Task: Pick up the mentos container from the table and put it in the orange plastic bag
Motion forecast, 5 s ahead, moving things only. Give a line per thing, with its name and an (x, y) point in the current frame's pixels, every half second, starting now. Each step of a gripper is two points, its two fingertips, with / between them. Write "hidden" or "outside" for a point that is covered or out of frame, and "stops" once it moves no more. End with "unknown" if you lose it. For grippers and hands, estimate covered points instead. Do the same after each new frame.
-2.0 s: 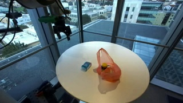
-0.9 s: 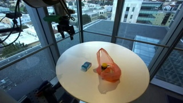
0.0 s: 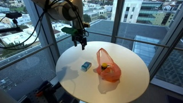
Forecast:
blue mentos container: (86, 66) (86, 66) (86, 66) (86, 66) (86, 66) (86, 66) (87, 66) (88, 66) (90, 61) (91, 55) (92, 50)
gripper: (83, 50)/(76, 47) (87, 54)/(81, 51) (88, 53)/(81, 50) (89, 57)/(82, 53) (89, 62)/(83, 58) (90, 66)/(84, 62) (90, 69)/(84, 65) (90, 68)/(86, 66) (91, 63)/(87, 61) (92, 58)/(88, 55) (94, 53)/(89, 50)

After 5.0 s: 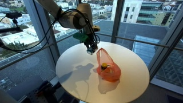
blue mentos container: (92, 50) (94, 45) (99, 45) (103, 49) (103, 54) (103, 57) (103, 57) (105, 57) (105, 59) (105, 62) (105, 64)
gripper: (94, 53)/(89, 50) (96, 47)/(91, 45) (101, 47)/(96, 44) (104, 51)/(99, 48) (104, 58)/(99, 54) (103, 61)/(99, 57) (104, 60)/(100, 56) (105, 60)/(101, 56) (104, 62)/(101, 58) (104, 62)/(101, 58) (105, 62)/(100, 56)

